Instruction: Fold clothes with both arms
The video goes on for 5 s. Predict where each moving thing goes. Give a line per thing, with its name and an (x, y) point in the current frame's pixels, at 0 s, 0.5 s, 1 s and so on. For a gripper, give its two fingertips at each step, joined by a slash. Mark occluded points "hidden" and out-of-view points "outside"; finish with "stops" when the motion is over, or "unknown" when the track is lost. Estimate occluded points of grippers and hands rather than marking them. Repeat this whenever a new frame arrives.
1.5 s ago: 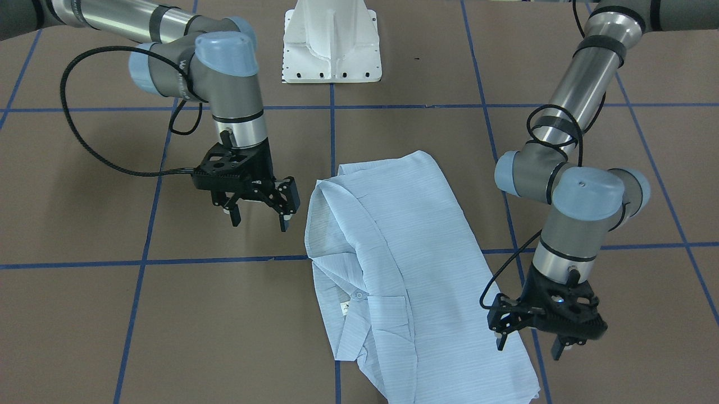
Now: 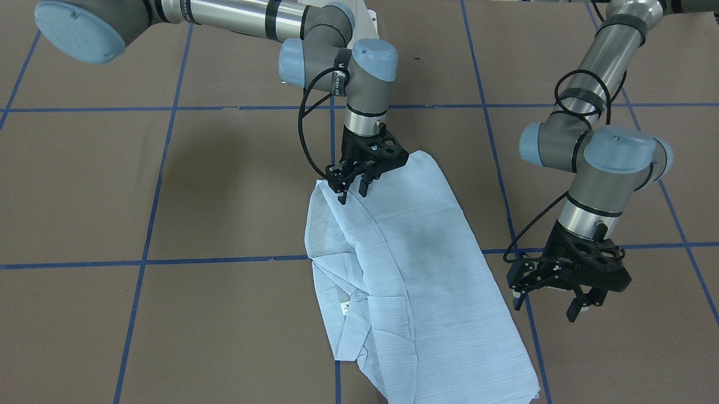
robot's left gripper: (567, 319)/(517, 308) (569, 317)/(520, 307) (569, 317)/(520, 307) (565, 316)/(516, 305) (566, 312)/(517, 301) (563, 304)/(515, 292) (531, 241)/(488, 230) (456, 162)/(420, 158) (436, 151)/(406, 152) (434, 156)/(405, 159) (432, 160)/(408, 163)
robot's right gripper: (362, 195)/(342, 203) (358, 193)/(342, 200) (349, 198)/(349, 198) (328, 212)/(328, 212) (281, 205)/(281, 205) (299, 202)/(283, 204) (333, 194)/(291, 193) (328, 200)/(287, 196) (325, 202)/(284, 198) stops

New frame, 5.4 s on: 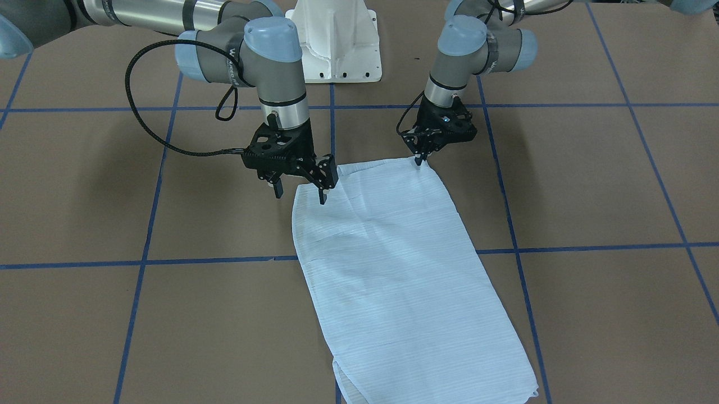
robot's right gripper: (323, 202)/(283, 196) (335, 189)/(305, 177) (351, 176)/(331, 163) (354, 178)/(336, 165) (354, 180)/(336, 166) (353, 180)/(337, 167) (348, 177)/(347, 177) (349, 180)/(345, 178) (352, 185)/(341, 177) stops

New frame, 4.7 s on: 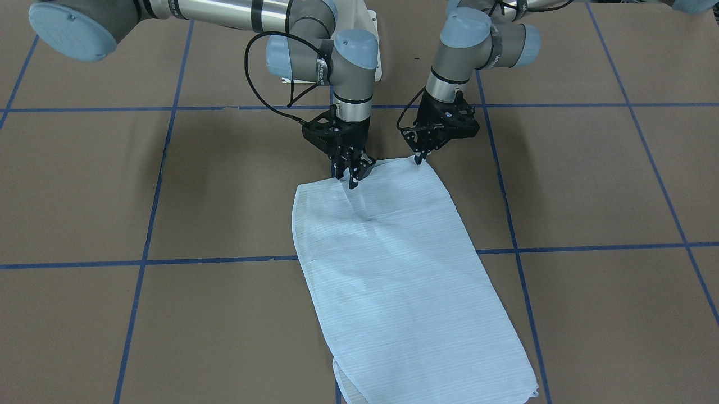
light blue shirt: (407, 285) (407, 285) (407, 284) (388, 246) (368, 206) (357, 184) (361, 199) (366, 213) (365, 221) (367, 227) (369, 232)
robot's left gripper: (418, 163)/(418, 163) (418, 163)/(418, 163) (414, 157)/(413, 157) (403, 133)/(402, 133) (393, 86)/(393, 85) (385, 39)/(385, 39) (402, 89)/(402, 89) (432, 147)/(432, 147) (442, 213)/(441, 214) (459, 242)/(459, 242) (465, 254)/(464, 254)
robot's right gripper: (353, 187)/(341, 178) (352, 187)/(344, 181) (350, 181)/(350, 181) (332, 150)/(332, 150) (311, 93)/(310, 93) (303, 66)/(303, 66) (326, 115)/(326, 115) (351, 189)/(351, 189) (365, 237)/(364, 237) (376, 262)/(376, 262) (376, 273)/(376, 273)

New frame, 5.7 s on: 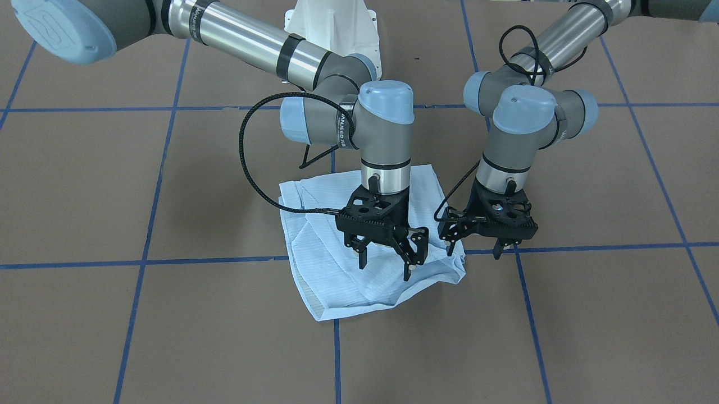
robot's left gripper: (491, 258)/(452, 255) (480, 249)/(438, 245) (463, 243)/(423, 238) (463, 260)/(424, 256) (457, 269)/(438, 268) (453, 270)/(446, 270) (464, 275)/(464, 275) (486, 277)/(462, 274) (553, 253)/(506, 240) (655, 214)/(603, 196) outside
robot's right gripper: (404, 279)/(366, 269) (388, 278)/(342, 270) (354, 281)/(307, 276) (347, 282)/(301, 277) (349, 281)/(303, 277) (349, 281)/(302, 277) (349, 280)/(303, 276) (345, 281)/(299, 277) (294, 280)/(245, 276) (133, 265)/(76, 270) outside

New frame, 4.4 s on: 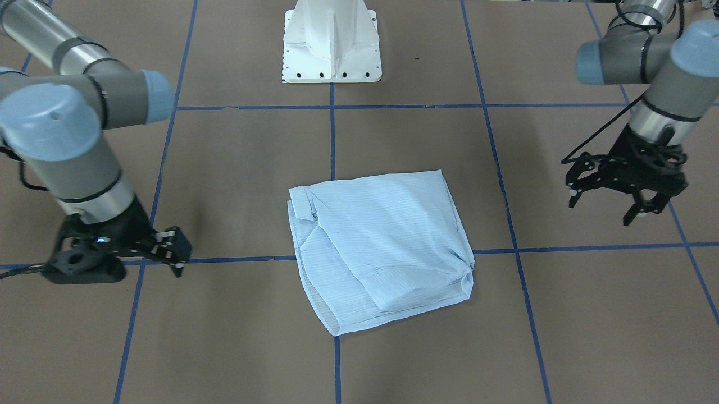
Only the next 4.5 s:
robot's left gripper: (620, 224)/(571, 207) outside/(702, 165) outside outside outside stops
robot's right gripper: (181, 272)/(126, 274) (5, 227)/outside outside outside outside stops

